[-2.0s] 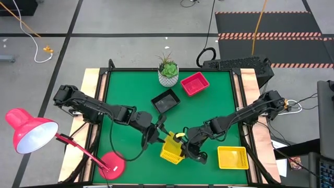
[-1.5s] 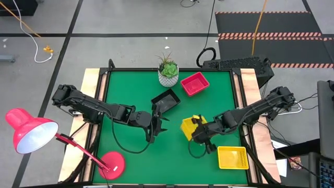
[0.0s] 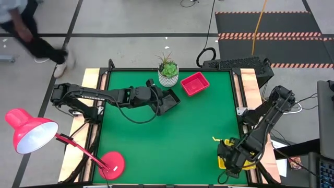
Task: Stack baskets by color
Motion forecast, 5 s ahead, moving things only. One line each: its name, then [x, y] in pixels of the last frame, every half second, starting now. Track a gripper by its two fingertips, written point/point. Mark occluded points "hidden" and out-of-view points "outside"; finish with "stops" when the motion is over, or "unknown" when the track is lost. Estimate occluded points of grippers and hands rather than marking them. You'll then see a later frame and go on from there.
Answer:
yellow plastic basket: [235, 154] [234, 155] [233, 155] [232, 156] [232, 155] [229, 152] [217, 137] [211, 117] [214, 106] [220, 103] [220, 103]
yellow plastic basket: [233, 158] [233, 158] [233, 158] [232, 157] [232, 156] [229, 152] [217, 138] [211, 118] [214, 107] [220, 104] [220, 103]
robot's right gripper: [228, 163]/[228, 163] [226, 165]/[226, 165] [223, 165]/[224, 163] [224, 163]/[225, 157] [229, 160]/[230, 156] [231, 155]/[231, 153] [218, 138]/[218, 138] [211, 117]/[211, 117] [219, 106]/[219, 106] [222, 105]/[222, 105] [218, 106]/[218, 106]

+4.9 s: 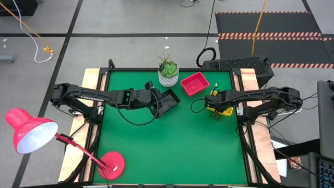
robot's left gripper: [167, 95]/[168, 100] [166, 95]/[167, 100] [151, 99]/[152, 104] [139, 103]/[139, 107] [135, 106]/[135, 110] [136, 109]/[136, 114] stops
robot's right gripper: [219, 106]/[219, 106] [209, 106]/[209, 106] [209, 111]/[209, 111] [210, 114]/[210, 114] [212, 118]/[212, 118] [211, 116]/[211, 116] stops

